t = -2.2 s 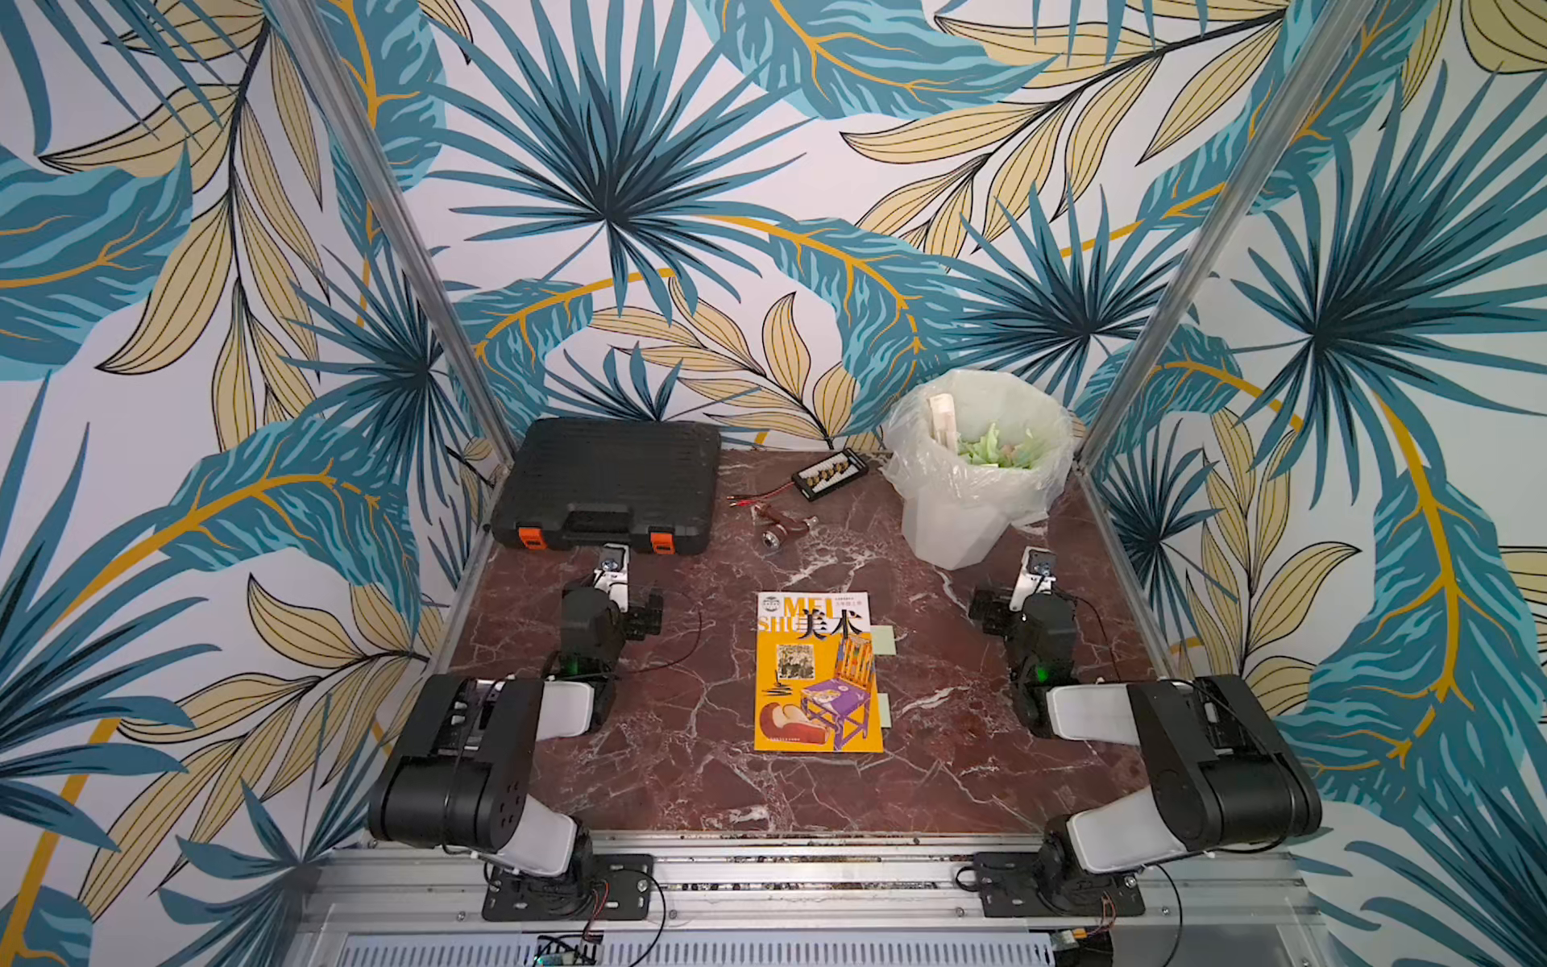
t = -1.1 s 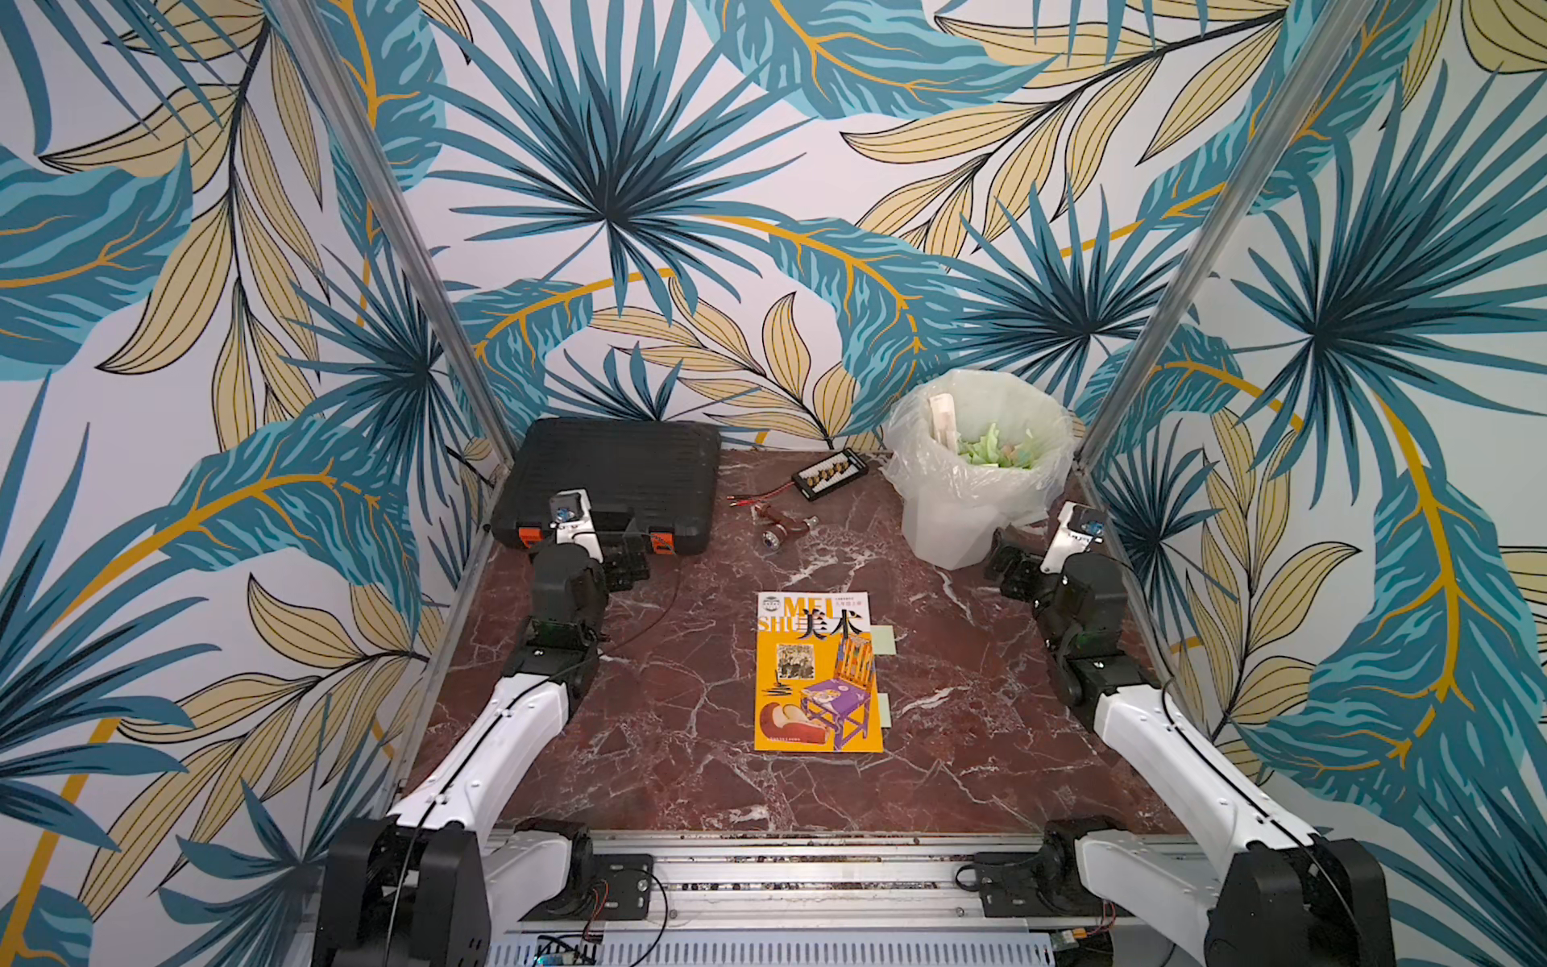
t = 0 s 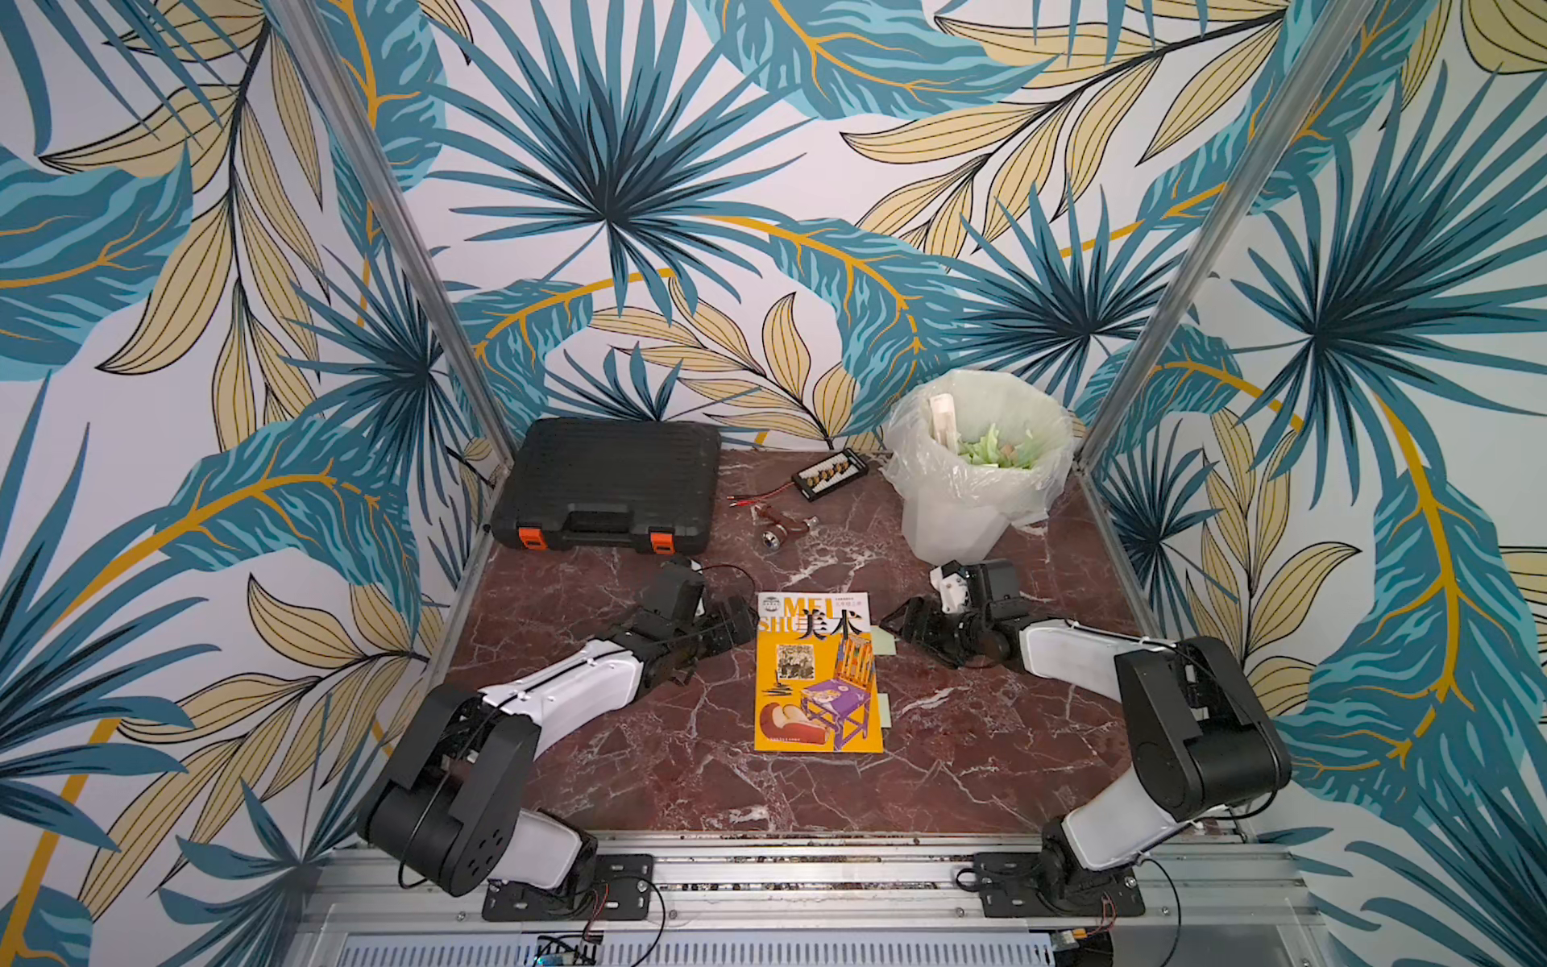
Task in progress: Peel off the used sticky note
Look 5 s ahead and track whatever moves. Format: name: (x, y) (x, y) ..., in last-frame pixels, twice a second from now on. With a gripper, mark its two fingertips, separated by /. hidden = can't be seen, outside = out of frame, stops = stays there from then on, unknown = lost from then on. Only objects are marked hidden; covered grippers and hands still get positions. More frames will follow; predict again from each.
robot's left gripper: (708, 636)/(757, 616) (714, 640)/(762, 620) (715, 643)/(763, 623) (716, 644)/(764, 623) (735, 628)/(785, 614) (796, 592)/(849, 587) (809, 599)/(866, 602) (799, 593)/(856, 599) (798, 592)/(851, 601) stops
robot's right gripper: (882, 625)/(910, 643) (870, 625)/(890, 641) (870, 633)/(881, 643) (878, 642)/(878, 642) (872, 633)/(872, 634) (861, 635)/(861, 636) (853, 637)/(853, 637) stops

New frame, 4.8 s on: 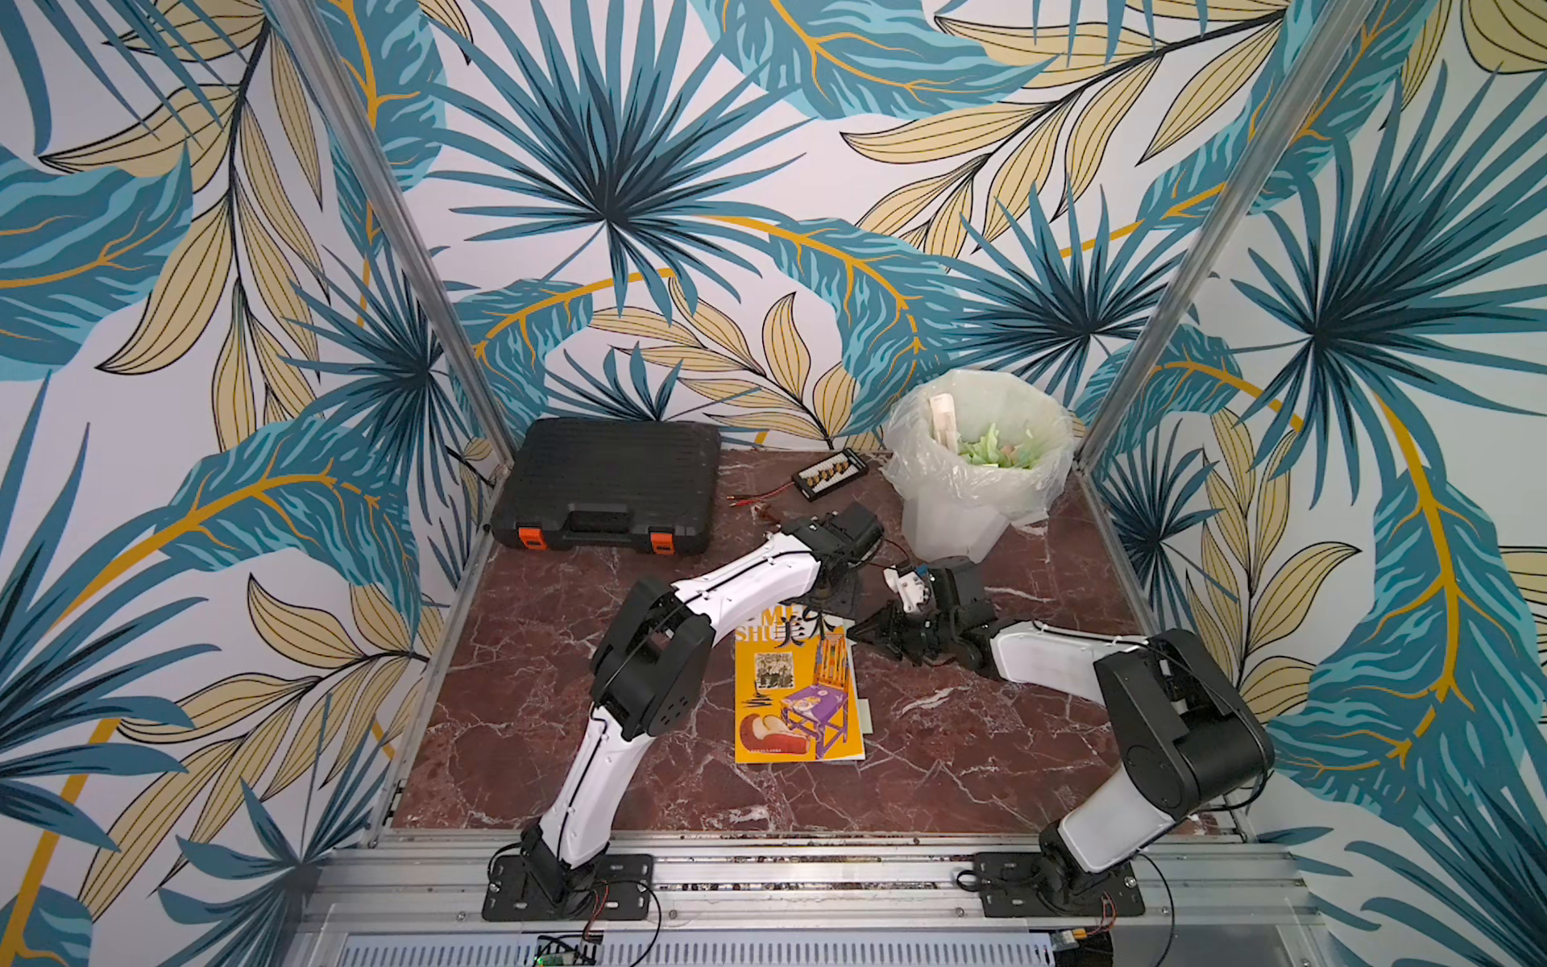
yellow art textbook: (798, 682) (795, 682) (788, 682) (784, 680) (781, 679) (771, 679) (752, 679) stops
robot's left gripper: (800, 596)/(845, 606) (814, 598)/(836, 603) (826, 591)/(827, 592) (810, 576)/(811, 576) (727, 573)/(729, 574) (685, 575)/(687, 575) (668, 593)/(669, 594) (644, 591)/(670, 604) (699, 596)/(739, 600) (786, 668)/(801, 668) (799, 678)/(806, 678)

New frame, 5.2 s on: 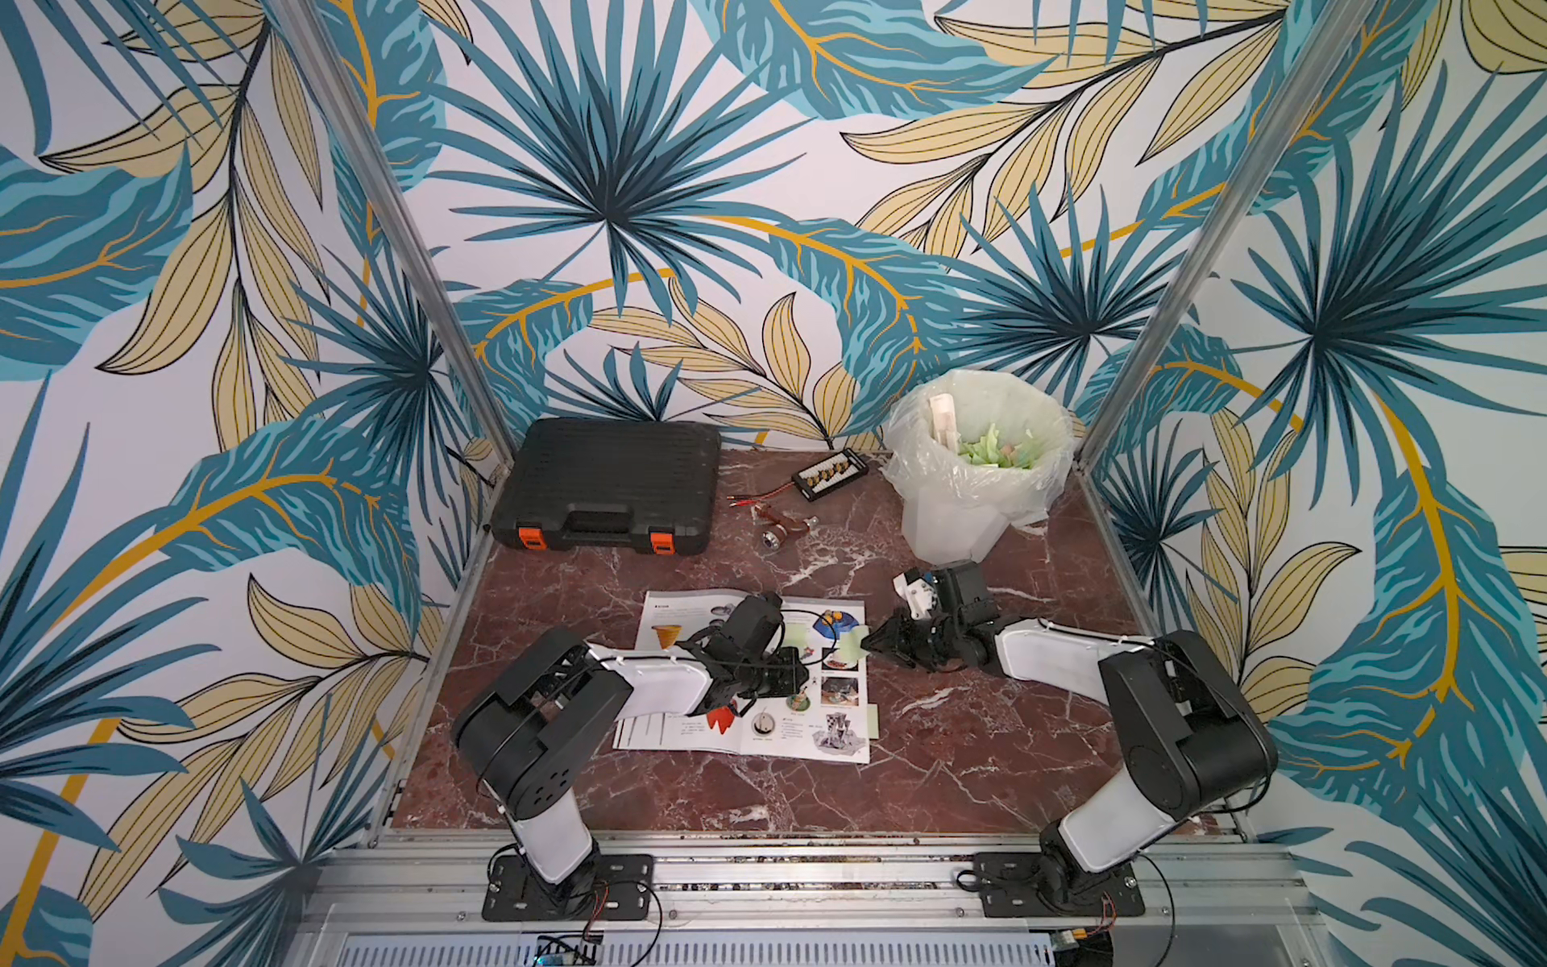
pale green sticky note: (853, 643) (871, 635) (887, 614) (920, 491) (963, 453) (987, 447) stops
pale green sticky note: (865, 720) (857, 724) (851, 728) (835, 737) (826, 744) (822, 747) (823, 746) (827, 742) (833, 736) (839, 730) (842, 727)
robot's left gripper: (800, 676)/(807, 675) (793, 672)/(800, 671) (791, 670)/(799, 670) (783, 672)/(792, 670) (778, 678)/(791, 676) (766, 679)/(791, 677) (736, 662)/(763, 658) (744, 667)/(770, 664) stops
robot's right gripper: (863, 644)/(864, 645) (885, 641)/(886, 641) (897, 620)/(898, 620) (928, 500)/(929, 501) (986, 412)/(992, 416) (997, 406)/(1019, 419) (927, 452)/(948, 464) (839, 568)/(857, 579) (791, 620)/(808, 633) (789, 629)/(804, 642) (791, 628)/(794, 631)

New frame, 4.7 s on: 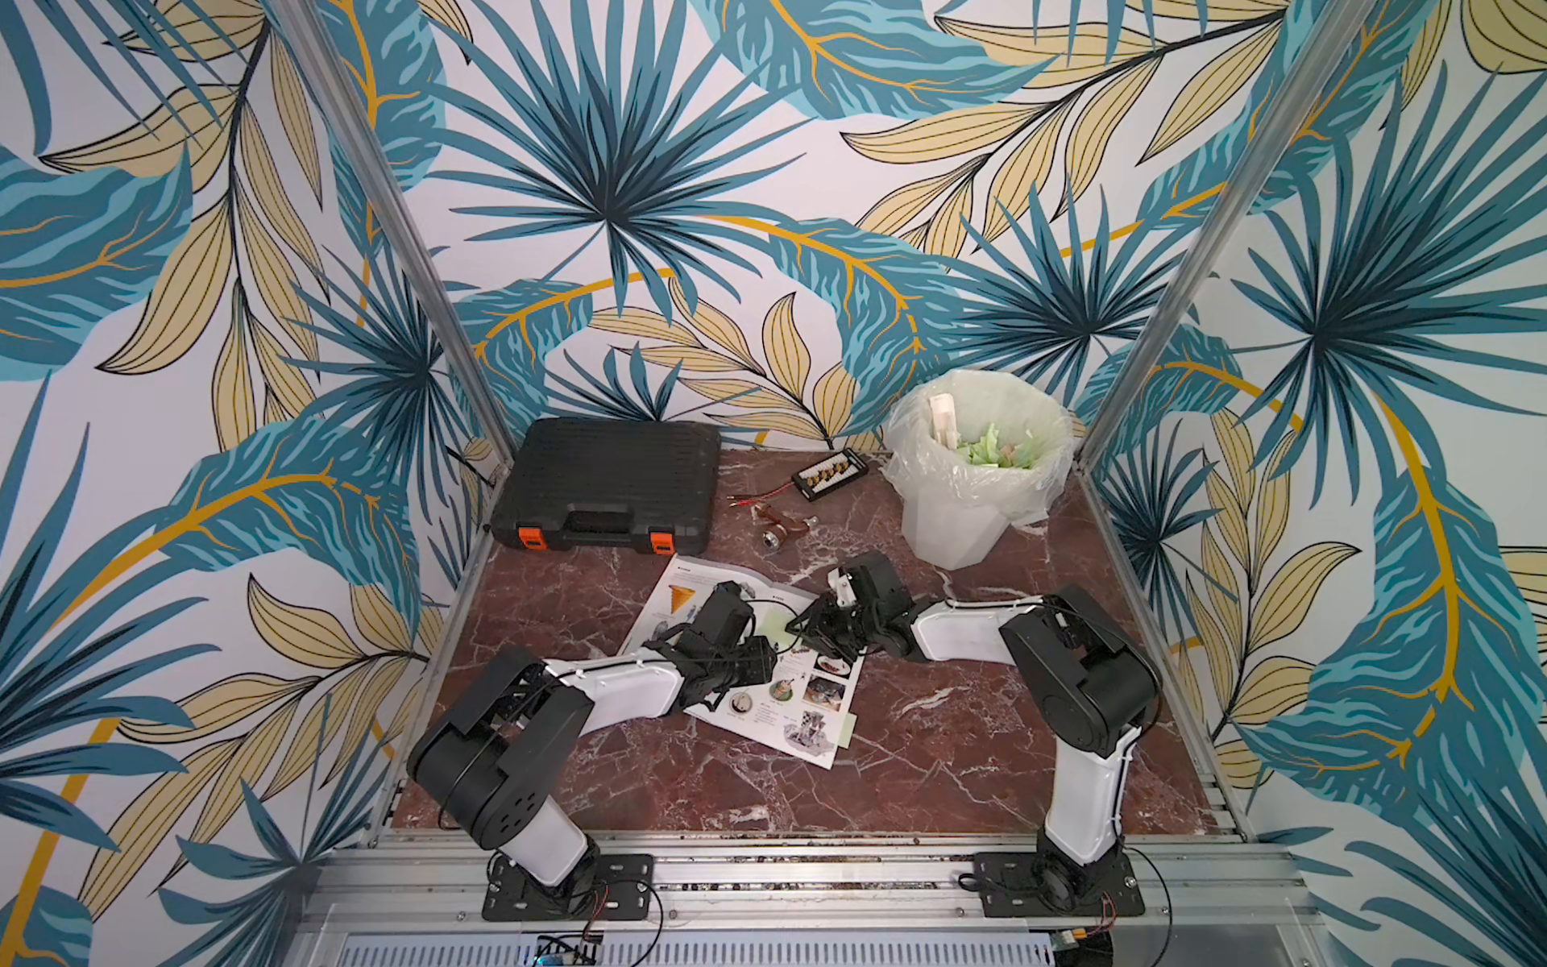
pale green sticky note: (778, 626) (785, 604) (792, 582) (799, 551) (848, 490) (945, 425) (994, 424) (991, 447) stops
robot's right gripper: (787, 628)/(797, 636) (791, 626)/(791, 626) (798, 601)/(798, 601) (802, 571)/(802, 572) (843, 481)/(843, 481) (962, 424)/(962, 425) (1002, 416)/(1012, 425) (1001, 415)/(1018, 430) (977, 472)/(992, 488) (890, 611)/(905, 623) (834, 698)/(851, 707)

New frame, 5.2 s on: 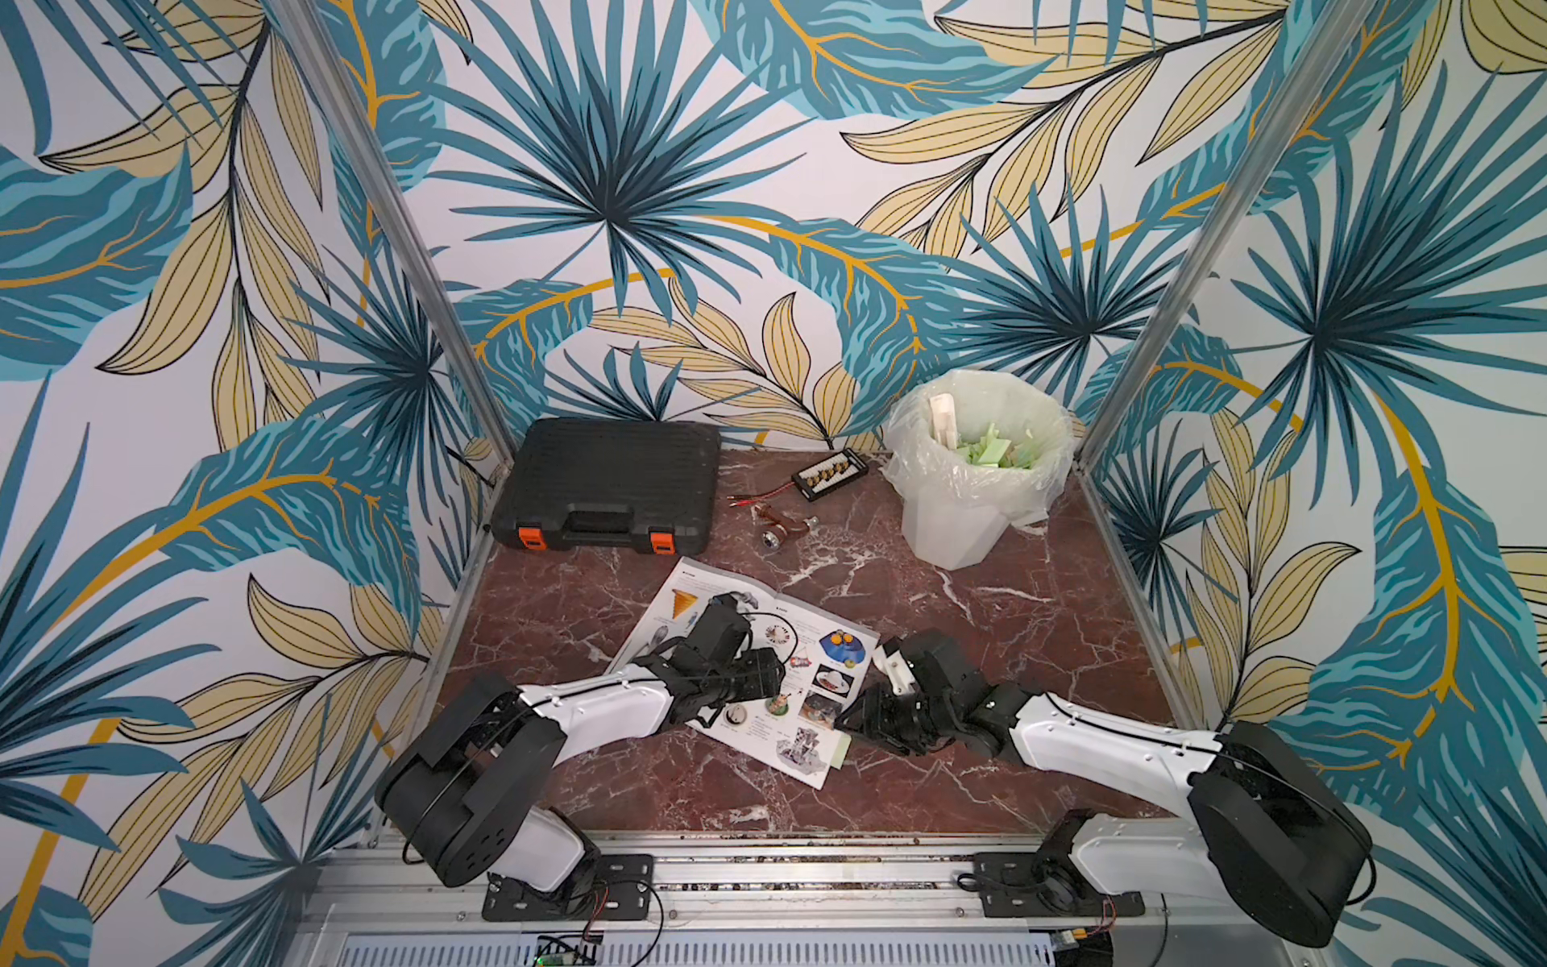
robot's left gripper: (743, 677)/(783, 670) (739, 680)/(780, 673) (737, 679)/(779, 673) (738, 681)/(781, 675) (772, 681)/(822, 697) (778, 717)/(825, 756) (787, 719)/(831, 765) (780, 713)/(822, 758) (785, 716)/(828, 761) (784, 716)/(820, 754) (790, 721)/(816, 748)

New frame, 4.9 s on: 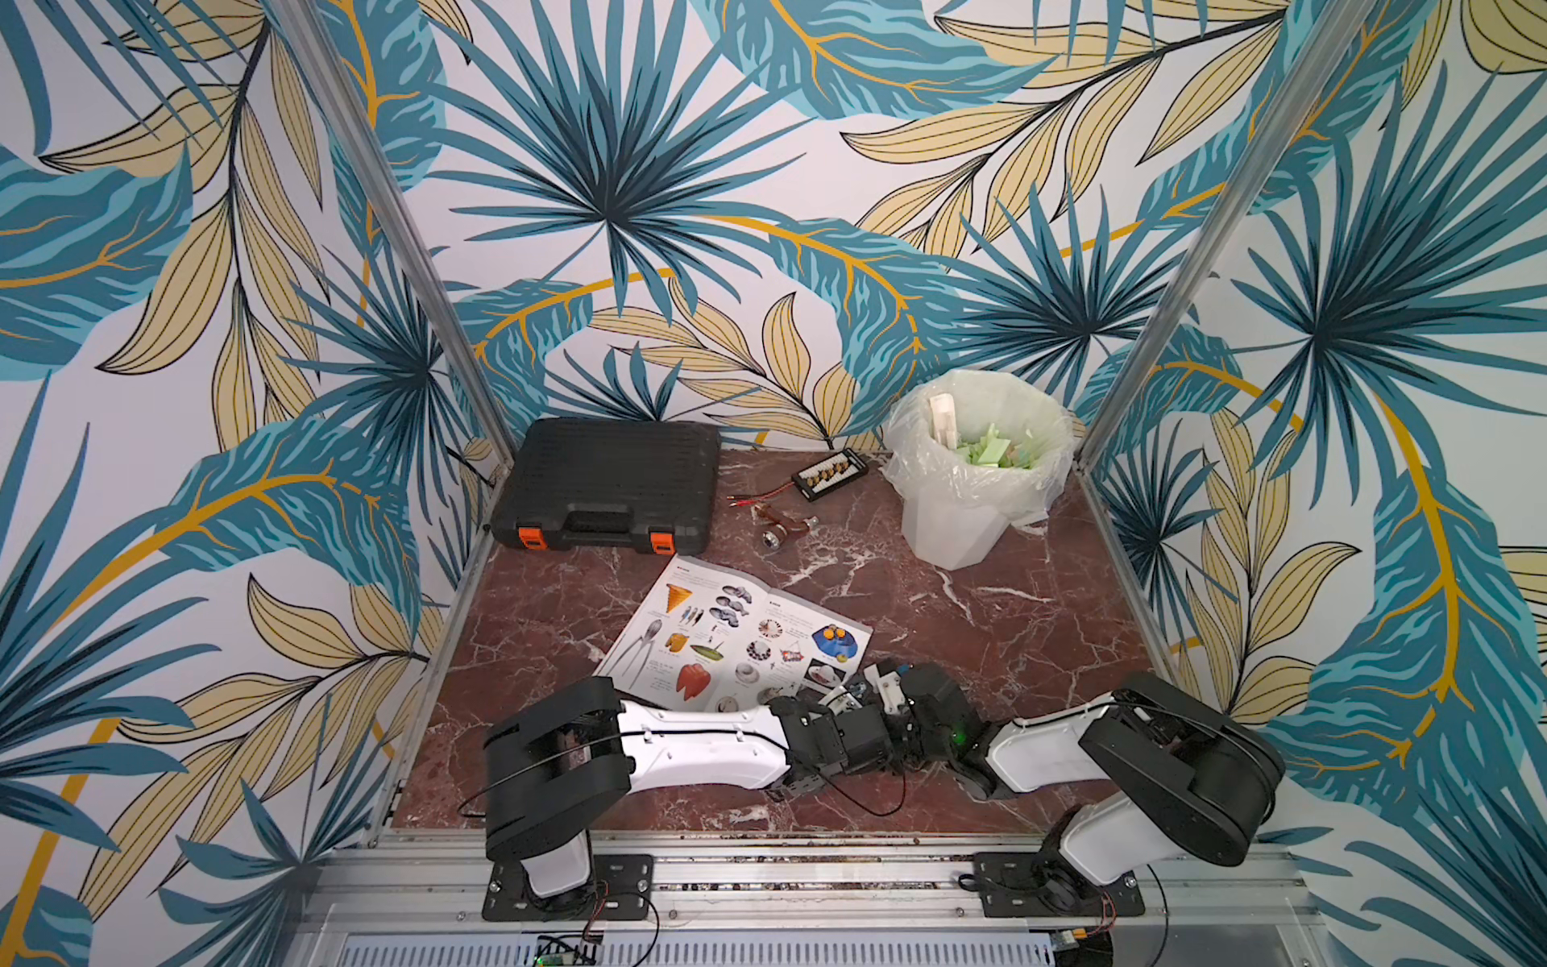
robot's left gripper: (788, 719)/(817, 749) (793, 724)/(812, 744) (793, 725)/(804, 736) (771, 691)/(783, 702) (723, 658)/(738, 665) (662, 655)/(679, 658) (661, 665)/(702, 669) (682, 670)/(729, 667) (694, 668)/(708, 666) (657, 660)/(659, 660) (603, 675)/(631, 661)
robot's right gripper: (822, 734)/(830, 741) (825, 733)/(834, 742) (832, 726)/(840, 735) (835, 725)/(845, 735) (819, 705)/(829, 714) (772, 667)/(784, 674) (757, 652)/(769, 658) stops

